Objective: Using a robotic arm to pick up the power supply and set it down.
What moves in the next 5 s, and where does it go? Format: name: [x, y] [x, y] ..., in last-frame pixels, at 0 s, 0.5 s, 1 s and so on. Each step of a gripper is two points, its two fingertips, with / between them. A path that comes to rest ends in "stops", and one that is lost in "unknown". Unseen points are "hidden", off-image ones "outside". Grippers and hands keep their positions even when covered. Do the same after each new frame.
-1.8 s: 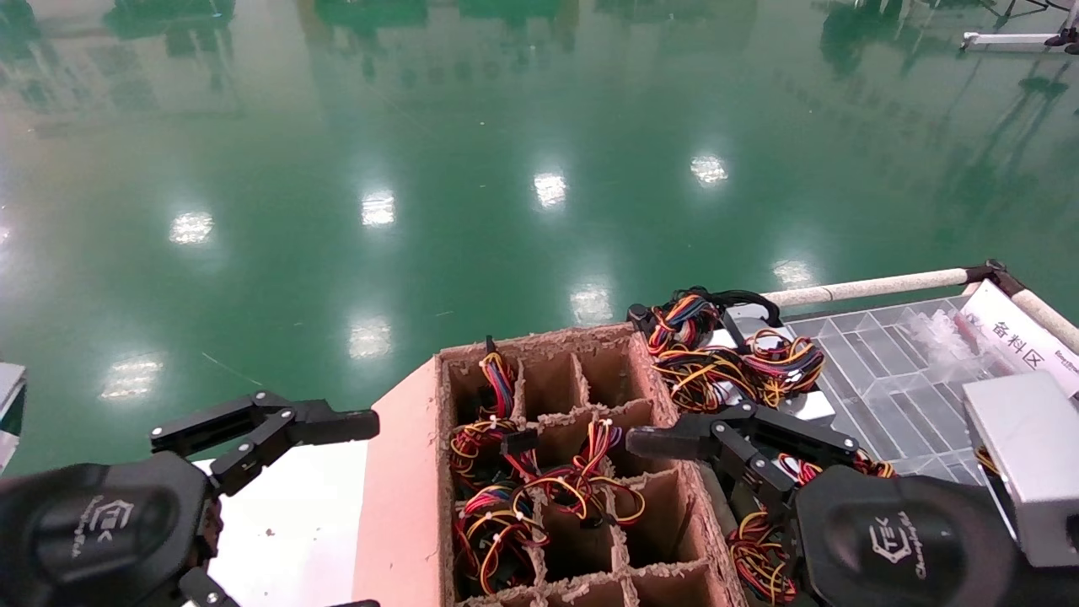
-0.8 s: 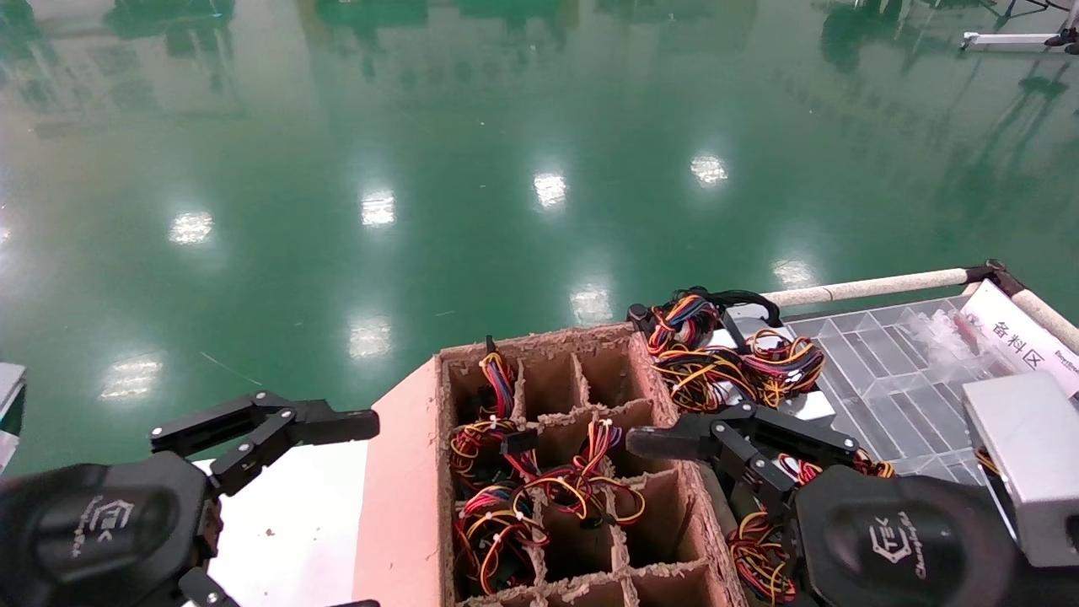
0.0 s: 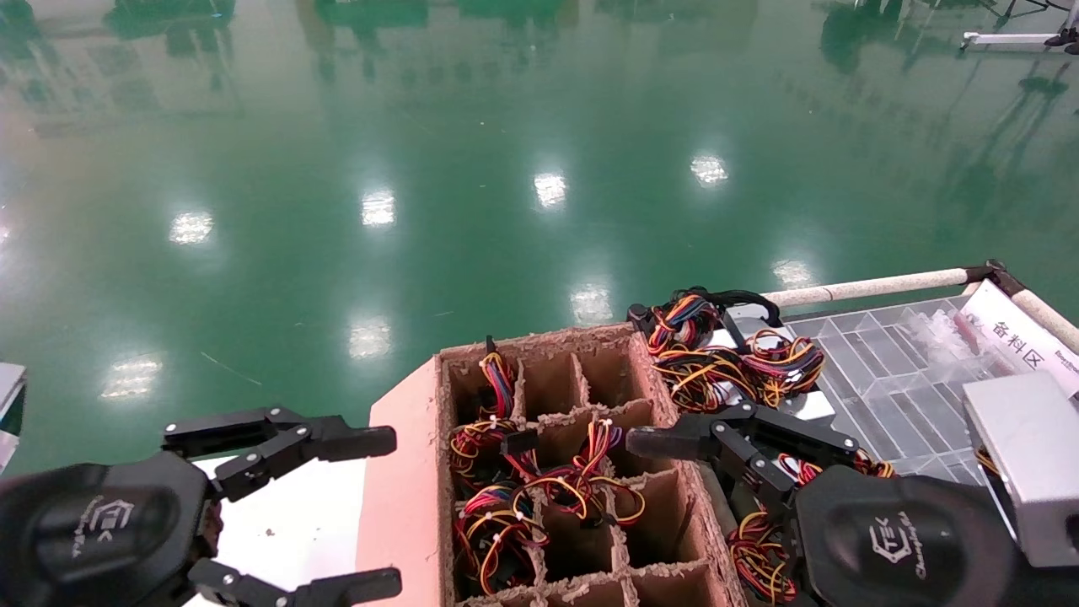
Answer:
grey power supply with coloured cables: [565, 469] [565, 469] [565, 469] [565, 469] [565, 469] [565, 469] [565, 469] [564, 470] [563, 472] [565, 445] [567, 418]
robot's left gripper: [386, 581]/[385, 431] [403, 536]/[402, 459] [408, 505]/[408, 484] [408, 502]/[408, 488] [406, 524]/[404, 468] [391, 569]/[390, 437] [376, 597]/[378, 423] stops
robot's right gripper: outside/[638, 482] outside/[638, 482] outside/[638, 482] [646, 605]/[650, 462] [628, 494]/[651, 413] [586, 464]/[613, 403] [569, 474]/[595, 422] [565, 476]/[582, 441] [570, 470]/[576, 458] [562, 453]/[564, 448] [562, 384]/[564, 380]

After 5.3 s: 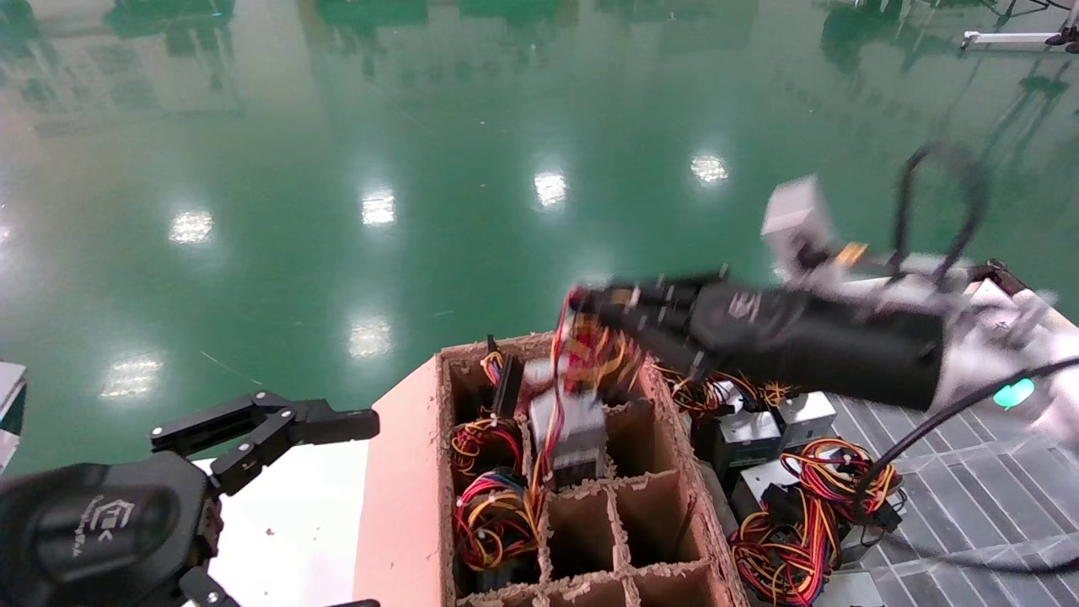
grey power supply with coloured cables: [568, 401] [568, 383] [567, 364] [566, 346] [575, 387] [583, 428] [678, 349] [871, 310] [1033, 469] [996, 540] [993, 571]
robot's right gripper: [582, 313]/[584, 309] [687, 167]/[689, 162] [743, 96]/[745, 91] [595, 236]/[597, 232] [569, 385]/[571, 381] [603, 352]/[604, 348] [690, 220]/[692, 215] [986, 136]/[989, 131] outside outside outside

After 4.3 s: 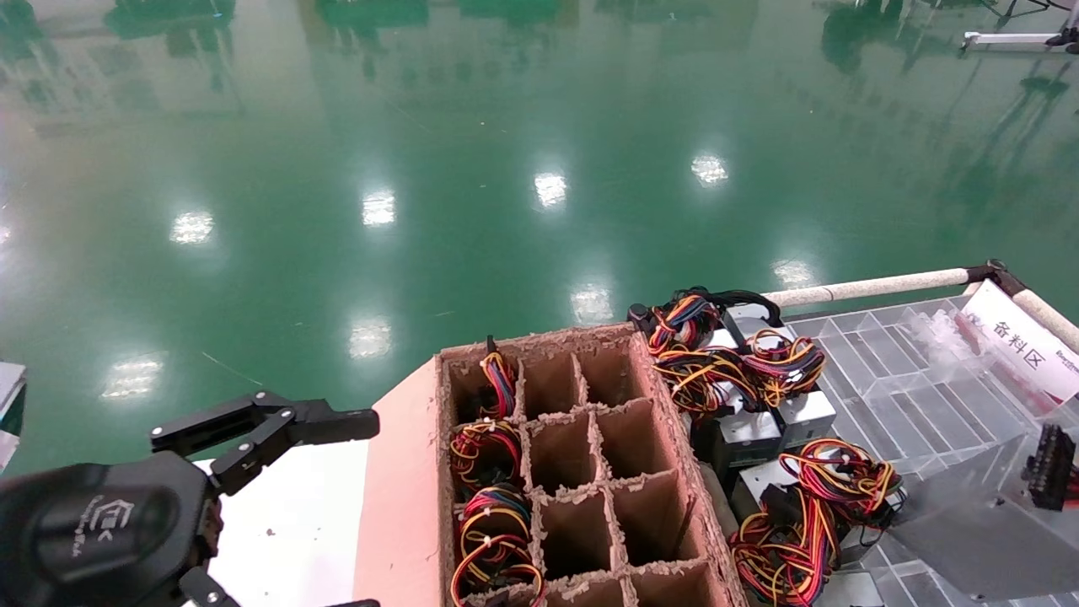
grey power supply with coloured cables: [986, 519] [1012, 570] [964, 573] [943, 572] [922, 571] [912, 570] [925, 582] [926, 592] [924, 595] [922, 597] [914, 597]
robot's right gripper: outside outside [1062, 484]/[1064, 481] [993, 480]/[996, 478] [923, 475]/[926, 473] [941, 489]/[944, 487] [969, 513]/[971, 512] [972, 523]/[977, 521] [970, 529]/[986, 520] [1017, 550]/[1053, 524] [1024, 544]/[1065, 504]

